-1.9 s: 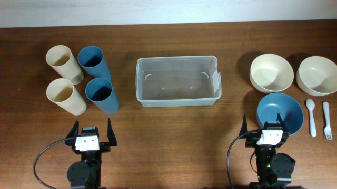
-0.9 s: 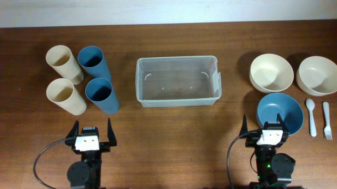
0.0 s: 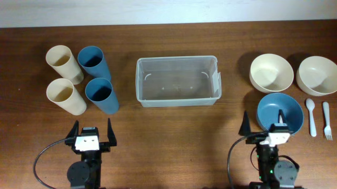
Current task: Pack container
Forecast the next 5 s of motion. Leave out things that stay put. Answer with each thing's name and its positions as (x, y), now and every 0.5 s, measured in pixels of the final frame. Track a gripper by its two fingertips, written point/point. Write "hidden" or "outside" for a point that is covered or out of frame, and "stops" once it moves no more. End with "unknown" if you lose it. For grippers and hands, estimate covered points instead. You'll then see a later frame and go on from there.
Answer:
blue bowl: (280, 114) (280, 114) (280, 114) (280, 114) (280, 114) (280, 114) (278, 112) (267, 117) (252, 47) (195, 62) (190, 75)
robot's right gripper: (247, 110)/(277, 110) (281, 123)/(314, 137) (284, 127)/(312, 149) (301, 128)/(312, 157) (280, 115)/(291, 138) (268, 127)/(279, 151) (274, 129)/(278, 136) (275, 138)/(275, 138) (264, 65)/(264, 65) (214, 71)/(214, 71) (208, 81)/(208, 81)

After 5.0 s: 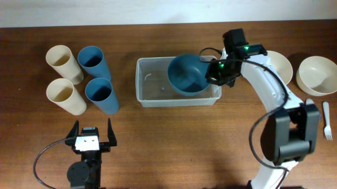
cream bowl: (271, 70) (271, 70) (271, 70) (271, 70) (271, 70) (269, 71) (264, 73) (262, 54) (223, 49) (191, 63) (189, 75)
robot's right gripper: (208, 81)/(208, 81) (207, 80)/(210, 82) (251, 50)/(274, 68) (274, 82)/(290, 102) (268, 80)/(281, 100) (268, 82)/(279, 100) (272, 88)/(273, 91) (272, 72)/(272, 72) (232, 42)/(232, 42) (212, 70)/(212, 70) (205, 76)/(207, 77)

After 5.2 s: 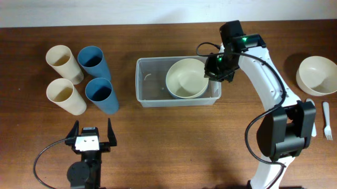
cream bowl: (318, 76) (318, 76) (318, 76) (318, 76) (318, 76) (312, 73) (306, 69) (259, 22) (206, 45) (194, 65) (192, 78)
robot's right gripper: (205, 76)/(208, 77) (255, 45)/(262, 51) (316, 75)/(324, 94) (320, 86)/(323, 106) (311, 88)/(314, 105) (315, 93)/(315, 93) (314, 83)/(314, 83) (287, 27)/(287, 27) (223, 55)/(223, 55) (208, 80)/(208, 80) (208, 74)/(218, 77)

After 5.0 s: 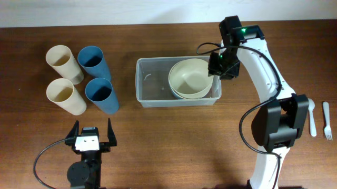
robot's left gripper: (79, 121)/(108, 119) (79, 121)/(108, 119) (79, 121)/(108, 119) (79, 121)/(108, 119) (79, 121)/(108, 119) (79, 121)/(108, 119) (79, 121)/(108, 119) (66, 115)/(100, 111) (56, 94)/(97, 98) (64, 66)/(100, 72) (100, 75)/(124, 72)
robot's right gripper: (209, 74)/(218, 77) (209, 74)/(210, 74) (212, 75)/(212, 75) (198, 72)/(216, 76) (210, 36)/(233, 44) (318, 48)/outside (310, 77)/(329, 98) (307, 80)/(326, 101) stops

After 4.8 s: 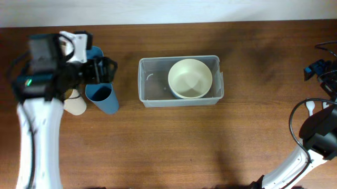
blue cup: (102, 96) (102, 96) (102, 96) (102, 96) (103, 95) (112, 88) (130, 72) (142, 63) (145, 65) (148, 67) (151, 68)
robot's left gripper: (91, 67)/(117, 66) (99, 94)/(125, 89) (100, 91)/(127, 89) (101, 95)/(127, 94) (115, 96)/(115, 96) (120, 73)/(120, 73) (141, 59)/(141, 59) (152, 59)/(152, 59) (155, 64)/(155, 64) (156, 66)/(159, 66) (151, 47)/(161, 49)

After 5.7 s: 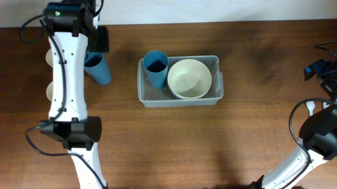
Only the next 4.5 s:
blue cup: (94, 65) (94, 65) (94, 65) (95, 66) (97, 58) (114, 48) (132, 38) (142, 40) (148, 48) (152, 54)
robot's left gripper: (84, 48)/(103, 48) (89, 57)/(105, 56) (94, 63)/(110, 63) (102, 65)/(107, 65) (108, 54)/(108, 54) (122, 29)/(122, 29) (133, 27)/(133, 27) (152, 47)/(152, 47) (153, 56)/(153, 56) (149, 45)/(158, 48)

